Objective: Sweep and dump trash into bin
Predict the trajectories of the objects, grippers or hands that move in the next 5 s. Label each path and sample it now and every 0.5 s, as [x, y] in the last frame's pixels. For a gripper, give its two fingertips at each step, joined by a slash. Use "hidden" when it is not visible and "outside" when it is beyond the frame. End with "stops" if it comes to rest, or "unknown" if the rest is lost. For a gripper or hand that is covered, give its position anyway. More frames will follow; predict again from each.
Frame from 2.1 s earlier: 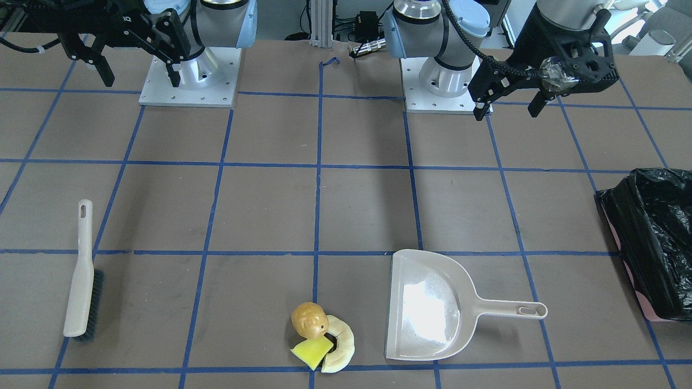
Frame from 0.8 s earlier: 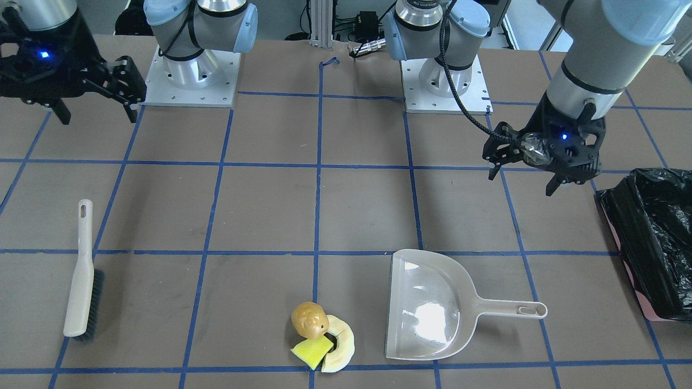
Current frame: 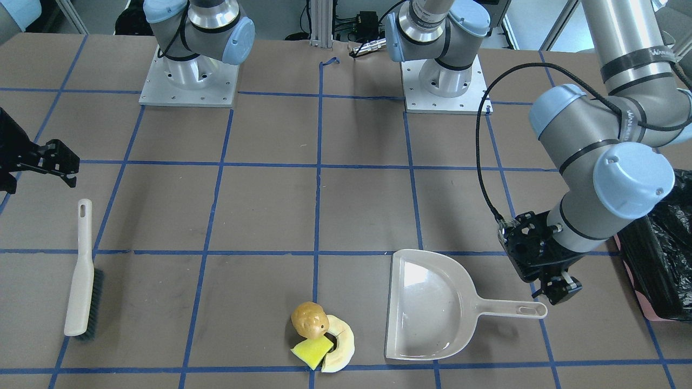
white hand brush: [82, 280] [82, 280] [82, 280] [82, 280] [82, 280] [82, 280] [107, 292] [131, 304] [162, 315] [214, 323] [250, 331]
white dustpan: [441, 306] [441, 306] [441, 306] [441, 306] [442, 307] [443, 309] [441, 311] [438, 312] [435, 314] [431, 317] [429, 319]
robot's left gripper: [533, 294]/[509, 252] [522, 319]/[508, 276] [517, 324]/[506, 280] [513, 325]/[503, 283] [509, 316]/[503, 291] [508, 311]/[505, 296] [507, 311]/[504, 296] [502, 313]/[498, 297] [500, 313]/[495, 298] stops
robot's right gripper: [74, 185]/[18, 191] [89, 210]/[39, 219] [104, 219]/[59, 228] [109, 225]/[65, 234] [110, 227]/[71, 235] [103, 230]/[83, 234] [97, 232]/[84, 234] [115, 248]/[102, 250] [181, 261]/[168, 262] [237, 266]/[225, 266] [263, 272]/[251, 272]

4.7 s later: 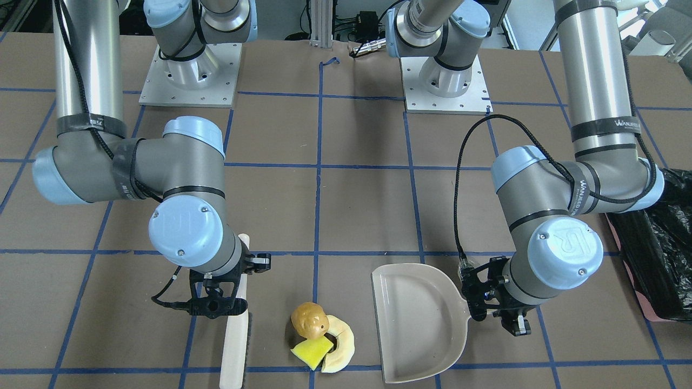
white hand brush: [236, 326] [260, 333] [284, 336] [315, 333] [348, 328] [378, 324] [398, 316] [398, 305] [379, 297] [360, 289] [334, 257]
golden-brown potato: [309, 320] [310, 320] [316, 319] [340, 313] [369, 307] [373, 296] [366, 285] [367, 279] stops
yellow-green sponge piece: [313, 351] [313, 351] [316, 351] [343, 350] [376, 348] [405, 345] [422, 341] [425, 337] [420, 335] stops
pale curved food slice: [339, 344] [340, 344] [343, 344] [368, 342] [399, 341] [425, 339] [439, 335] stops
robot's right gripper: [250, 269]/[238, 269] [271, 274]/[259, 274] [294, 277]/[282, 277] [324, 275]/[312, 275] [361, 276]/[349, 275] [391, 269]/[379, 269] [415, 266]/[403, 265] [415, 251]/[402, 250] [414, 241]/[402, 239] [387, 231]/[375, 228] [357, 207]/[345, 203]

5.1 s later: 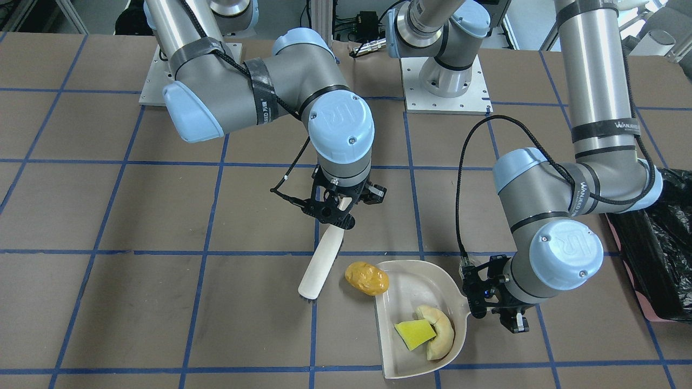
white hand brush: [328, 247] [337, 235] [345, 234] [354, 241] [365, 250] [376, 259] [385, 265] [385, 256] [349, 243] [259, 251] [170, 266]
white dustpan: [431, 316] [431, 316] [431, 316] [431, 316] [431, 316] [431, 316] [432, 316] [433, 316] [434, 316] [454, 314] [493, 307]
golden-brown potato: [367, 279] [367, 279] [367, 279] [370, 280] [381, 287] [392, 293] [401, 298] [402, 296] [405, 295] [426, 294] [465, 286]
yellow-green sponge piece: [415, 334] [415, 334] [415, 334] [415, 334] [415, 334] [415, 334] [415, 334] [417, 334] [420, 334] [442, 333] [481, 325]
pale curved food slice: [439, 332] [439, 332] [439, 332] [439, 332] [439, 332] [439, 332] [439, 332] [441, 332] [444, 332] [465, 331] [503, 323]
robot's left gripper: [494, 310]/[490, 295] [494, 310]/[490, 294] [494, 310]/[489, 295] [493, 310]/[489, 294] [493, 310]/[489, 294] [494, 310]/[489, 295] [494, 310]/[489, 294] [495, 310]/[491, 295] [499, 309]/[494, 294] [517, 309]/[512, 294] [549, 306]/[544, 291]
robot's right gripper: [357, 199]/[346, 195] [370, 185]/[360, 180] [373, 187]/[363, 183] [377, 194]/[367, 191] [388, 206]/[377, 203] [402, 215]/[391, 212] [406, 212]/[395, 209] [406, 202]/[395, 199] [379, 183]/[367, 179] [301, 200]/[289, 197] [177, 207]/[163, 205]

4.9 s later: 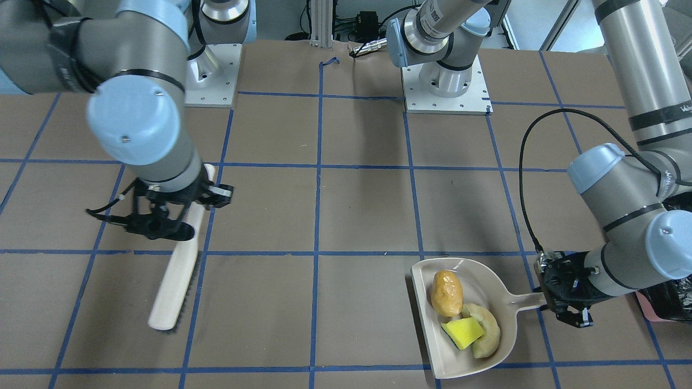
white hand brush: [182, 263] [141, 273] [101, 284] [72, 293] [80, 291] [83, 291] [81, 293] [76, 295] stops
white dustpan: [475, 313] [536, 292] [596, 270] [650, 247] [679, 218] [691, 206] [691, 207] hidden hidden hidden [691, 238]
golden-brown potato: [447, 293] [509, 271] [572, 248] [630, 225] [673, 199] hidden hidden hidden [650, 226] [641, 205] [640, 202]
yellow-green sponge piece: [463, 332] [526, 310] [588, 288] [637, 271] hidden hidden hidden hidden [688, 253] [682, 264] [681, 266]
pale curved food slice: [484, 330] [548, 308] [611, 287] [660, 270] hidden hidden hidden hidden hidden [685, 297] [685, 297]
robot's left gripper: [541, 307]/[535, 292] [573, 298]/[567, 283] [643, 270]/[635, 255] outside outside outside outside outside outside outside outside
robot's right gripper: [214, 205]/[200, 203] [115, 217]/[101, 217] [94, 234]/[80, 235] [97, 240]/[84, 240] [104, 242]/[91, 242] [106, 243]/[94, 243] [103, 244]/[91, 244] [96, 247]/[83, 247] [98, 247]/[85, 247] [98, 248]/[85, 248] [97, 243]/[52, 242]

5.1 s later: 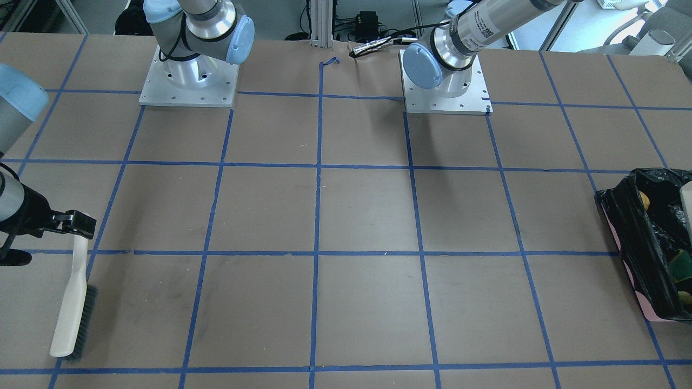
white dustpan: [691, 238] [676, 258] [590, 293] [514, 305] [468, 309] [458, 309] [448, 309] stops
robot's left gripper: outside outside [685, 298]/[677, 280] [573, 306]/[569, 289] [536, 317]/[532, 301] [525, 321]/[523, 304] [513, 318]/[511, 302] [517, 319]/[513, 299] [528, 305]/[518, 282] [518, 262]/[497, 238] [495, 203]/[470, 185]
robot's right gripper: [91, 234]/[44, 232] [78, 178]/[27, 168] [143, 160]/[88, 152] [186, 139]/[131, 137] [193, 131]/[138, 130] stops

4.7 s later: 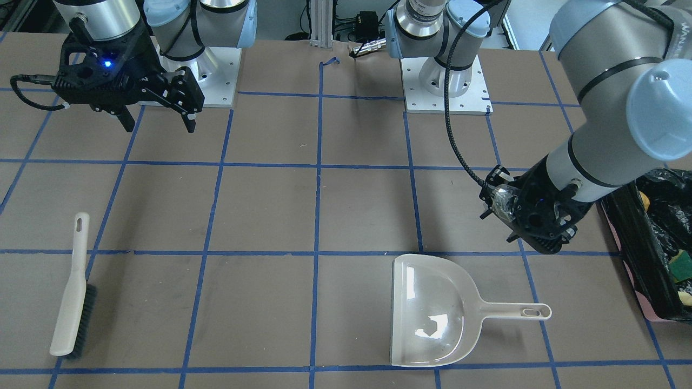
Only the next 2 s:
robot's left gripper: [508, 237]/[483, 216] [491, 176]/[463, 161] [494, 136]/[457, 129] [534, 146]/[480, 144] [534, 150]/[480, 149]

